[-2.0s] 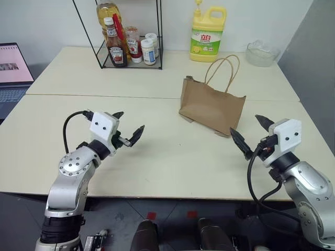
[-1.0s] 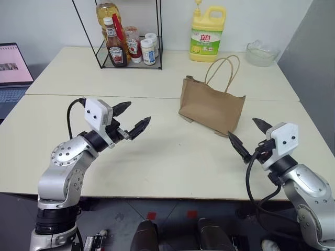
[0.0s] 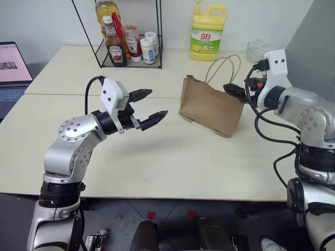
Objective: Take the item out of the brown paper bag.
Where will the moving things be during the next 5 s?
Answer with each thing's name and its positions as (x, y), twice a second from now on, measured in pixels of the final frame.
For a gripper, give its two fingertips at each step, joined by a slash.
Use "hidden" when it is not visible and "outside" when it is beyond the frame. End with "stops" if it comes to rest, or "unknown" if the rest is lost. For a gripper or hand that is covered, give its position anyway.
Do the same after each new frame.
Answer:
brown paper bag: (212, 104) (212, 104) (210, 103) (193, 98) (174, 94) (166, 93) (168, 96) (172, 98) (177, 100) stops
left gripper: (152, 90)/(168, 111) (152, 90)/(167, 111) (149, 97)/(164, 116) (136, 107)/(153, 124) (127, 116)/(145, 130) (124, 118)/(143, 132) (127, 114)/(147, 128) (129, 112)/(149, 126) (131, 110)/(150, 125) (137, 100)/(151, 112) (144, 73)/(150, 78)
right gripper: (223, 86)/(241, 85) (219, 74)/(225, 73) (218, 72)/(220, 71) (195, 60)/(198, 59) (170, 50)/(173, 49) (159, 49)/(162, 47) (161, 54)/(164, 52) (166, 60)/(169, 58) (176, 73)/(186, 61) (191, 101)/(206, 83) (196, 127)/(213, 110)

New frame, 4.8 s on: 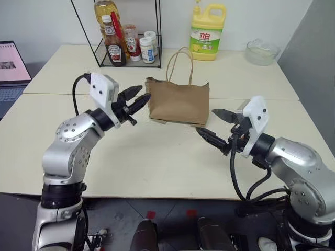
brown paper bag: (178, 100) (180, 99) (179, 103) (178, 107) (178, 113) (177, 124) (176, 135) (175, 138) (176, 138) (176, 136) (176, 132)
left gripper: (142, 86)/(150, 94) (146, 52)/(149, 54) (149, 67)/(151, 69) (152, 82)/(154, 84) (154, 101)/(156, 102) (151, 131)/(157, 124) (149, 161)/(158, 147) (153, 170)/(165, 157) (165, 170)/(171, 165) (175, 161)/(177, 158) (183, 145)/(185, 143)
right gripper: (196, 128)/(211, 110) (196, 125)/(215, 109) (198, 133)/(215, 116) (199, 141)/(215, 123) (200, 147)/(215, 128) (200, 154)/(214, 134) (200, 161)/(213, 140) (198, 176)/(208, 152) (195, 188)/(202, 161) (192, 187)/(196, 166) (189, 183)/(190, 171)

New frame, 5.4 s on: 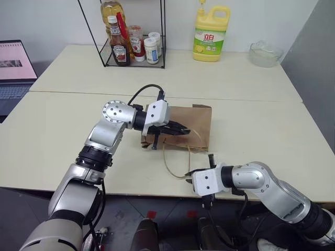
brown paper bag: (176, 130) (180, 130) (186, 127) (188, 125) (187, 125) (187, 125) (187, 124) stops
left gripper: (189, 132)/(191, 130) (191, 119)/(192, 117) (194, 94)/(195, 91) (196, 80)/(197, 78) (199, 80)/(199, 77) (199, 80)/(199, 77) (197, 76)/(197, 74) (197, 74)/(197, 72) (197, 74)/(197, 71) (198, 74)/(198, 72) (199, 75)/(199, 73)
right gripper: (186, 180)/(185, 175) (188, 179)/(188, 177) (192, 179)/(192, 177) (196, 180)/(196, 178) (196, 182)/(195, 173) (187, 156)/(188, 145) (179, 139)/(182, 125) (176, 137)/(179, 120) (176, 137)/(178, 118) (176, 137)/(178, 117) (175, 135)/(176, 116)

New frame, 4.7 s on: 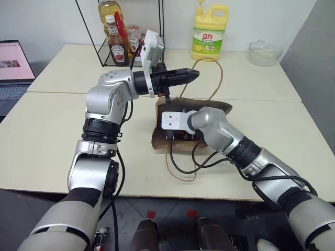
brown paper bag: (189, 124) (189, 122) (188, 122) (187, 124) (189, 125) (189, 127) (185, 129) (199, 118) (194, 110) (191, 108) (189, 108)
orange soda bottle with blue cap: hidden hidden (182, 124) (183, 124) (183, 122) (182, 129) (185, 111) (215, 66) (256, 61) (276, 111) (270, 146)
right gripper: (175, 136)/(177, 117) (174, 134)/(176, 116) (174, 133)/(175, 116) (177, 133)/(179, 115) (177, 132)/(181, 113) (176, 140)/(182, 120) (181, 123)/(188, 98) (206, 78)/(221, 52) (244, 71)/(259, 48) (265, 119)/(275, 98) (258, 153)/(261, 133)

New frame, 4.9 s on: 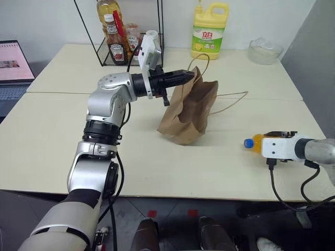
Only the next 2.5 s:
brown paper bag: (189, 108) (188, 108) (180, 107) (173, 106) stops
left gripper: (194, 75)/(194, 73) (192, 75)/(192, 73) (177, 73)/(177, 74) (155, 71)/(164, 80) (130, 68)/(147, 79) (106, 109)/(125, 116)
right gripper: (261, 154)/(263, 134) (246, 152)/(251, 128) (223, 141)/(234, 115) (210, 132)/(225, 106) (209, 127)/(227, 105) (209, 134)/(230, 119)

